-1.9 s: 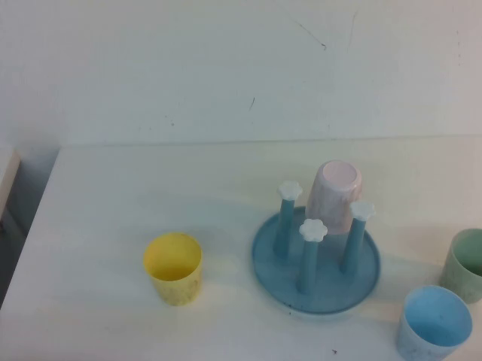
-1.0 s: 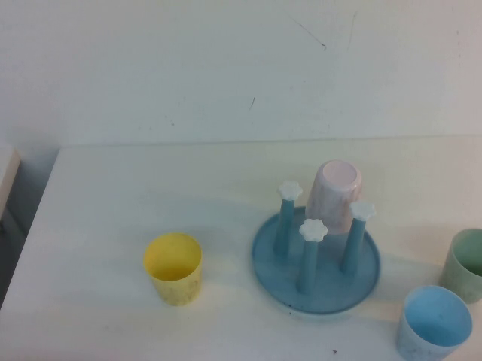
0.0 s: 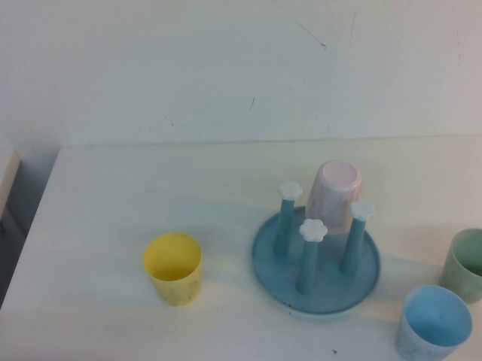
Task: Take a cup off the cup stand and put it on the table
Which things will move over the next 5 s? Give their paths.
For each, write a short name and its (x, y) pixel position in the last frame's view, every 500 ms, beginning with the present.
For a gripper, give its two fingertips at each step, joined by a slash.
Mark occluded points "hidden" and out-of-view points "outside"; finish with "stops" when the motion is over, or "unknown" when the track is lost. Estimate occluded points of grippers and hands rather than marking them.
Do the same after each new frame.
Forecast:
pink cup: (334, 197) (334, 197) (334, 197) (334, 197) (334, 197) (334, 197) (334, 197) (333, 198) (332, 198) (344, 180) (372, 129)
robot's right gripper: outside outside outside outside (437, 168)/(438, 166) (359, 188)/(383, 158) (330, 182)/(356, 153) (320, 198)/(345, 171) (323, 201)/(346, 177) (335, 185)/(358, 160) (362, 102)/(393, 70)

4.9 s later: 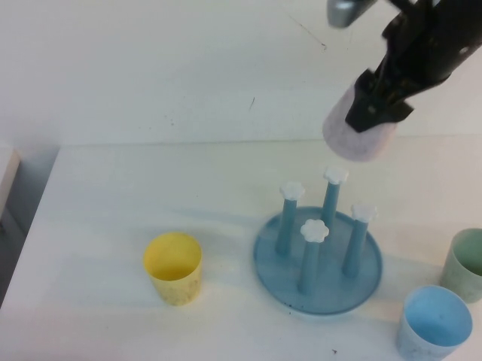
pink cup: (361, 120) (416, 166) (406, 217) (374, 259) (349, 258) (367, 226) (368, 215) (369, 208) stops
robot's left gripper: outside outside outside outside outside outside outside outside (63, 344)/(63, 344) (190, 340)/(196, 349) (251, 217)/(273, 247)
robot's right gripper: (355, 122)/(384, 92) (422, 173)/(457, 143) (442, 226)/(466, 233) (370, 271)/(381, 289) (371, 233)/(374, 266) (384, 187)/(380, 231) (385, 181)/(380, 232) stops

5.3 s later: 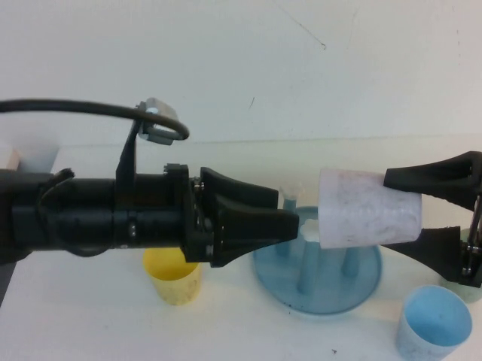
pink cup: (369, 208) (369, 206) (373, 202) (378, 202) (383, 205) (387, 207) (351, 233) (258, 284) (216, 310) (223, 307) (229, 303)
robot's left gripper: (282, 204)/(298, 223) (343, 200)/(362, 224) (377, 211)/(389, 223) (395, 228)/(396, 230) (400, 230)/(401, 232) (400, 230)/(402, 232) (389, 248)/(390, 249) (228, 327)/(229, 329) (219, 350)/(220, 352) (230, 337)/(231, 340) (241, 304)/(251, 336)
robot's right gripper: (385, 182)/(380, 230) (385, 182)/(380, 230) (386, 182)/(381, 225) (389, 176)/(383, 218) (390, 175)/(385, 211) (390, 178)/(385, 207) (398, 149)/(393, 175) (404, 174)/(408, 187) (402, 195)/(408, 203) (402, 205)/(409, 211) (402, 210)/(409, 215)

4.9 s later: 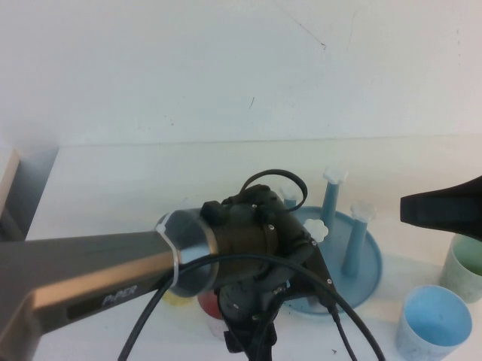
robot's left gripper: (237, 316)/(244, 347) (269, 239)/(273, 246) (192, 287)/(192, 287) (128, 356)/(128, 356) outside outside outside stops
robot's right gripper: (402, 210)/(409, 214) (402, 212)/(409, 215) (418, 186)/(418, 186) outside outside outside outside outside outside outside outside

